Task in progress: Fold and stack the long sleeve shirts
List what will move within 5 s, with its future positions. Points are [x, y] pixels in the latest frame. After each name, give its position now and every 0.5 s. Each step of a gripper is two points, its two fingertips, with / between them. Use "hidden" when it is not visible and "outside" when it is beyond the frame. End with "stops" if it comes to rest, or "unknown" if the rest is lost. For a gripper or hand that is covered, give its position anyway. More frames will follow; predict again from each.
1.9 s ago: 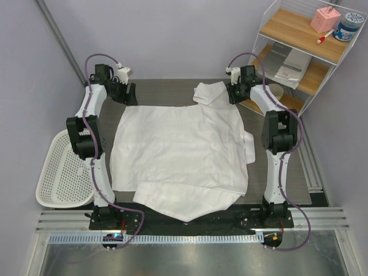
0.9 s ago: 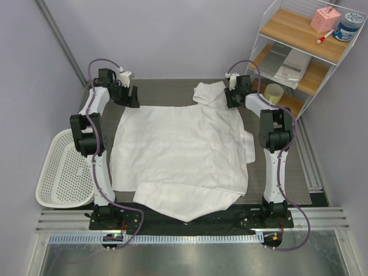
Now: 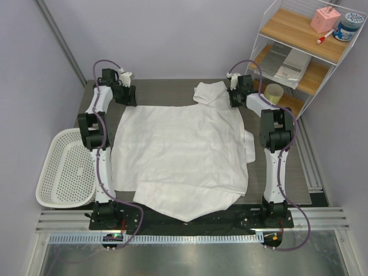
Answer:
white long sleeve shirt: [183, 153] [183, 153] [183, 153] [183, 152] [183, 153] [182, 157] [183, 161] stops
robot's left gripper: [129, 104]/[137, 105] [128, 106]/[133, 107] [130, 107]/[131, 107] [130, 106]/[130, 106] [125, 108]/[125, 108] [122, 118]/[122, 118] [121, 127]/[122, 129] [123, 126]/[126, 133] [128, 126]/[131, 133] [128, 130]/[129, 133] [127, 133]/[128, 133]
robot's right gripper: [232, 104]/[232, 104] [232, 104]/[232, 104] [232, 103]/[232, 103] [233, 96]/[233, 96] [235, 99]/[236, 99] [237, 108]/[237, 108] [236, 127]/[237, 127] [230, 120]/[238, 117] [229, 125]/[236, 124] [232, 125]/[232, 125] [233, 126]/[233, 125]

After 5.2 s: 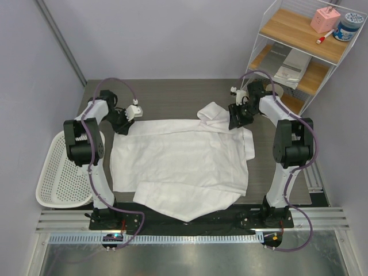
robot's left gripper: [127, 131]/[128, 134] [128, 118]/[133, 126] [129, 115]/[135, 123] [129, 115]/[135, 123] [129, 115]/[135, 123] [129, 115]/[135, 124] [129, 115]/[135, 123] [133, 103]/[141, 112] [185, 108]/[194, 130] [201, 117]/[207, 135] [202, 128]/[202, 128]
robot's right gripper: [230, 128]/[237, 127] [221, 104]/[229, 102] [215, 109]/[223, 107] [212, 110]/[221, 107] [211, 106]/[221, 102] [210, 109]/[218, 106] [214, 112]/[214, 112] [213, 97]/[213, 97] [213, 107]/[213, 107] [208, 118]/[208, 118] [209, 121]/[212, 122]

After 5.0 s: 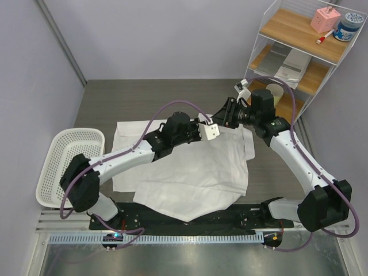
robot's left gripper: [203, 127]/[203, 127] [196, 168]/[196, 168] [193, 182]/[193, 183] [180, 138]/[181, 138] [155, 140]/[155, 140] [132, 141]/[140, 140] [134, 132]/[141, 135] [139, 130]/[145, 133] [144, 130]/[146, 131] [146, 127]/[146, 127] [134, 121]/[137, 122]
robot's right gripper: [208, 121]/[211, 122] [232, 112]/[246, 108] [227, 121]/[238, 118] [225, 119]/[235, 117] [223, 128]/[232, 126] [224, 132]/[233, 130] [223, 138]/[232, 133] stops

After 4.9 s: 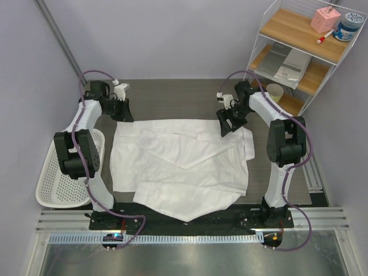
robot's left gripper: [133, 120]/[135, 121] [141, 128]/[147, 129] [144, 130]/[149, 132] [147, 129]/[147, 129] [131, 122]/[131, 122] [128, 129]/[132, 129] [127, 129]/[133, 130] [135, 139]/[140, 140] [134, 144]/[140, 147] [135, 149]/[140, 152] [137, 137]/[143, 139]
robot's right gripper: [222, 136]/[232, 131] [222, 136]/[232, 131] [222, 137]/[232, 132] [222, 137]/[232, 132] [222, 137]/[232, 131] [223, 132]/[233, 127] [217, 133]/[227, 127] [218, 143]/[226, 137] [224, 145]/[233, 139] [227, 145]/[235, 139] [227, 133]/[235, 127]

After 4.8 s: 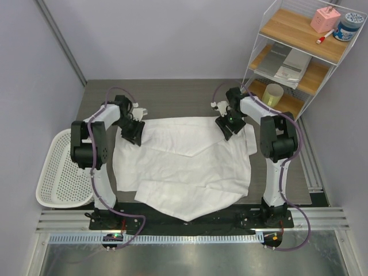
white long sleeve shirt: [184, 161] [184, 160] [184, 159] [184, 157] [184, 155] [185, 153] stops
robot's left gripper: [135, 144]/[141, 145] [138, 142]/[144, 145] [135, 165]/[139, 170] [131, 154]/[136, 158] [132, 145]/[137, 147] [134, 137]/[140, 140] [132, 157]/[135, 161] [129, 161]/[132, 166] [140, 185]/[142, 193] [147, 181]/[148, 189] [151, 181]/[151, 181]
robot's right gripper: [227, 140]/[236, 134] [226, 143]/[233, 136] [235, 186]/[237, 176] [237, 157]/[242, 151] [237, 144]/[244, 138] [233, 129]/[241, 122] [229, 180]/[232, 172] [230, 186]/[231, 180] [229, 183]/[229, 183] [230, 182]/[230, 182] [230, 180]/[230, 180]

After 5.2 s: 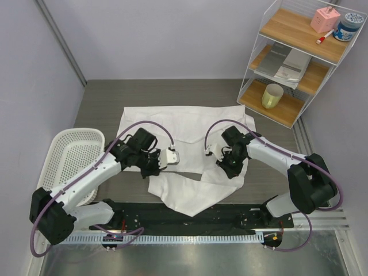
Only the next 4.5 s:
white long sleeve shirt: [186, 151] [186, 150] [186, 150] [186, 150] [186, 150] [186, 147] [186, 145] [186, 143] [186, 148] [186, 148]
robot's left gripper: [159, 175]/[159, 175] [173, 211]/[173, 211] [175, 212]/[175, 212] [175, 205]/[174, 205] [172, 188]/[172, 189] [171, 176]/[171, 177] [173, 171]/[173, 171] [171, 182]/[169, 190] [133, 170]/[134, 176] [127, 164]/[127, 168]
robot's right gripper: [229, 177]/[229, 177] [227, 179]/[231, 170] [227, 192]/[229, 179] [221, 190]/[223, 179] [223, 190]/[223, 185] [220, 183]/[220, 183] [221, 152]/[221, 152] [227, 157]/[227, 157] [233, 169]/[233, 169] [234, 170]/[234, 170]

